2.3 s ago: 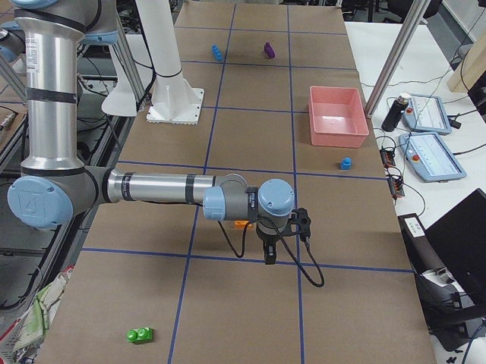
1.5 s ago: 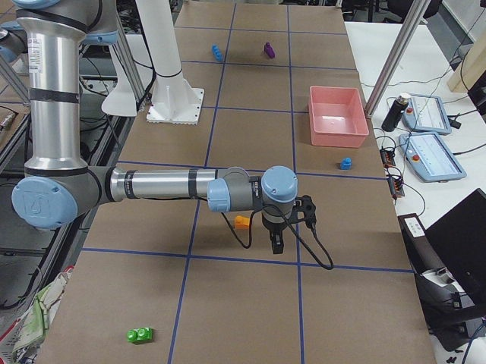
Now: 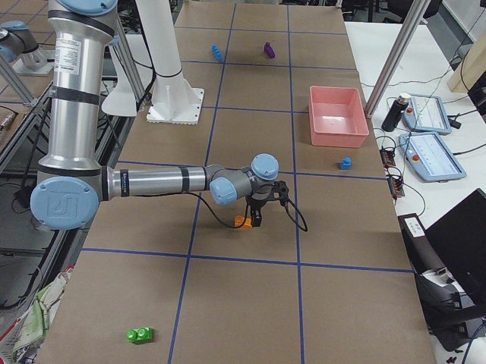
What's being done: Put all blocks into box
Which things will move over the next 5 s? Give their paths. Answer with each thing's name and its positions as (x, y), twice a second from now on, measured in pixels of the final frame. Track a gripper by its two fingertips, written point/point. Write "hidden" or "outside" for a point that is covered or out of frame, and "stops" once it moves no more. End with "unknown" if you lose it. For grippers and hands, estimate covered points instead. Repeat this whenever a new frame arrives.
orange block: (242, 222) (242, 222) (242, 221) (248, 211) (260, 194) (271, 176) (285, 152) (298, 130) (307, 115) (313, 105) (317, 100)
robot's left gripper: outside/(283, 4) outside/(283, 5) outside/(283, 4) outside/(283, 5) (287, 1)/(284, 6) (286, 12)/(279, 17) (278, 28)/(269, 33) (273, 38)/(263, 43) (272, 43)/(262, 47) (272, 46)/(262, 50) (271, 49)/(261, 53)
robot's right gripper: (252, 203)/(254, 223) (246, 208)/(248, 228) (242, 212)/(243, 228) (241, 215)/(242, 222) (248, 200)/(249, 208) (270, 171)/(271, 179) (289, 142)/(289, 150) (296, 128)/(297, 136) (305, 110)/(306, 118) (310, 103)/(311, 111) (316, 96)/(316, 103)

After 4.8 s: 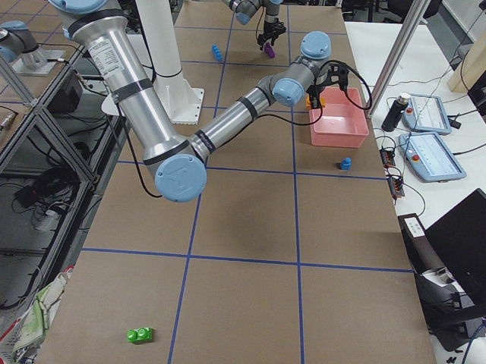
orange block: (315, 102) (320, 96) (325, 90) (330, 84) (333, 98) (329, 115) (324, 124) (323, 124) (321, 124) hidden hidden
purple block: (270, 50) (269, 48) (269, 46) (269, 44) (273, 39) (278, 34) (290, 38) (308, 48) (325, 58) (329, 69) (332, 81)
robot's left gripper: (271, 48)/(261, 52) (271, 51)/(262, 55) (269, 53)/(265, 54) (269, 47)/(265, 48) (272, 41)/(269, 43) (277, 37)/(274, 38) (284, 34)/(282, 36) (303, 40)/(302, 42) (323, 61)/(323, 63) (331, 76)/(331, 79) (331, 86)/(332, 89)
robot's right gripper: (313, 100)/(314, 108) (318, 91)/(319, 99) (323, 86)/(324, 94) (328, 83)/(329, 90) (334, 93)/(335, 99) (332, 108)/(332, 114) (339, 101)/(340, 117) (340, 120)/(343, 136) (344, 134)/(348, 149) (350, 149)/(355, 164) (352, 149)/(358, 164)

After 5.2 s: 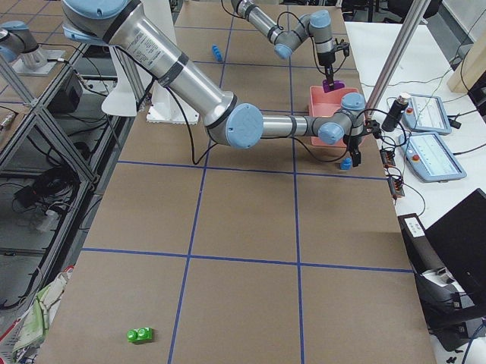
purple block: (333, 86) (332, 94) (330, 103) (329, 111) stops
small blue block: (345, 164) (351, 162) (356, 160) (361, 158) (365, 127) (369, 99) (356, 101) (345, 103) (346, 106) (347, 110) (347, 111)
robot's left gripper: (332, 87)/(332, 90) (333, 88)/(334, 91) (331, 87)/(333, 93) (331, 84)/(333, 92) (324, 71)/(326, 78) (309, 55)/(310, 63) (290, 45)/(290, 53) (267, 46)/(264, 52) (248, 48)/(243, 55) (236, 51)/(229, 58) (228, 52)/(219, 60)
robot's right gripper: (350, 152)/(355, 166) (344, 158)/(349, 172) (345, 165)/(347, 171) (358, 156)/(360, 162) (372, 124)/(373, 131) (365, 96)/(367, 102) (351, 93)/(354, 98) (345, 98)/(348, 104) (345, 87)/(350, 101) (337, 86)/(339, 101) (312, 113)/(312, 130)

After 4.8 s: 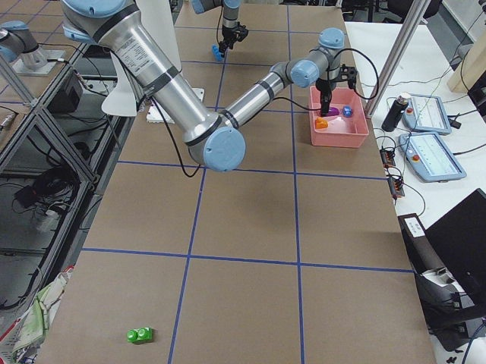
robot's left gripper: (231, 52)/(223, 59) (224, 51)/(215, 59) (221, 48)/(212, 56) (222, 45)/(213, 54) (222, 47)/(213, 55) (222, 50)/(213, 58) (221, 51)/(212, 59) (220, 53)/(212, 60) (219, 55)/(214, 59) (218, 53)/(214, 55) (221, 50)/(217, 53)
robot's right gripper: (322, 100)/(323, 116) (298, 132)/(298, 150) (283, 158)/(285, 177) (277, 166)/(280, 185) (276, 169)/(278, 188) (270, 175)/(271, 194) (266, 177)/(267, 196) (265, 178)/(266, 198) (266, 178)/(267, 198) (266, 180)/(267, 199) (249, 200)/(252, 221)

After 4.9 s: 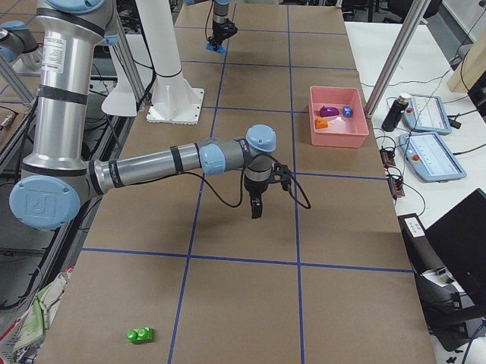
long blue block: (216, 49) (234, 44) (253, 42) (272, 40) (286, 40) (293, 42) (298, 44) (304, 47) (315, 58) (325, 71) (332, 94)
green block: (140, 335) (140, 335) (140, 335) (140, 335) (140, 335) (140, 335) (140, 335) (141, 336) (147, 343) (165, 346) (217, 342)
robot's left gripper: (219, 50)/(215, 53) (237, 46)/(235, 48) (257, 44)/(255, 47) (276, 41)/(275, 43) (290, 40)/(289, 42) (295, 41)/(294, 43) (296, 42)/(295, 44) (306, 46)/(306, 48) (314, 51)/(314, 53) (328, 71)/(330, 73) (332, 87)/(334, 89)
robot's right gripper: (253, 196)/(255, 217) (233, 222)/(235, 244) (212, 257)/(217, 283) (185, 288)/(187, 317) (165, 301)/(165, 331) (154, 309)/(153, 340) (151, 314)/(149, 343) (146, 320)/(144, 349) (147, 331)/(146, 343) (168, 349)/(167, 362) outside

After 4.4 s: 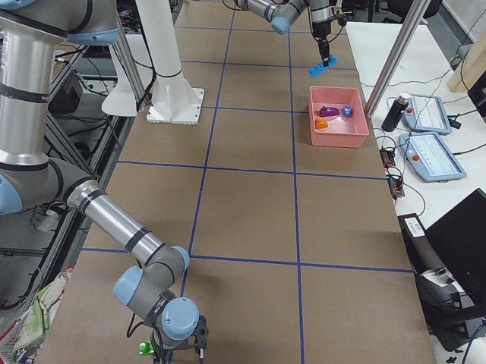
long blue block: (323, 66) (330, 88) (338, 111) (341, 121) stops
green block: (152, 347) (205, 343) (257, 338) (297, 291) (327, 207) (336, 154) (333, 121) (329, 116) (324, 123) (320, 129) (320, 129)
robot's left gripper: (324, 66)/(326, 67) (333, 83)/(335, 85) (330, 89)/(333, 92) (331, 76)/(339, 81) (339, 45)/(348, 49) (339, 19)/(346, 25) (333, 13)/(338, 19) (329, 11)/(334, 19) (323, 11)/(327, 19) (309, 4)/(309, 13) outside/(290, 2)
robot's right gripper: (159, 342)/(158, 354) outside (256, 362)/outside (311, 280)/(317, 292) (337, 199)/(342, 207) (336, 133)/(339, 139) (333, 107)/(335, 112) (337, 111)/(338, 116) (335, 103)/(339, 117) (320, 112)/(324, 126) (292, 138)/(297, 154)

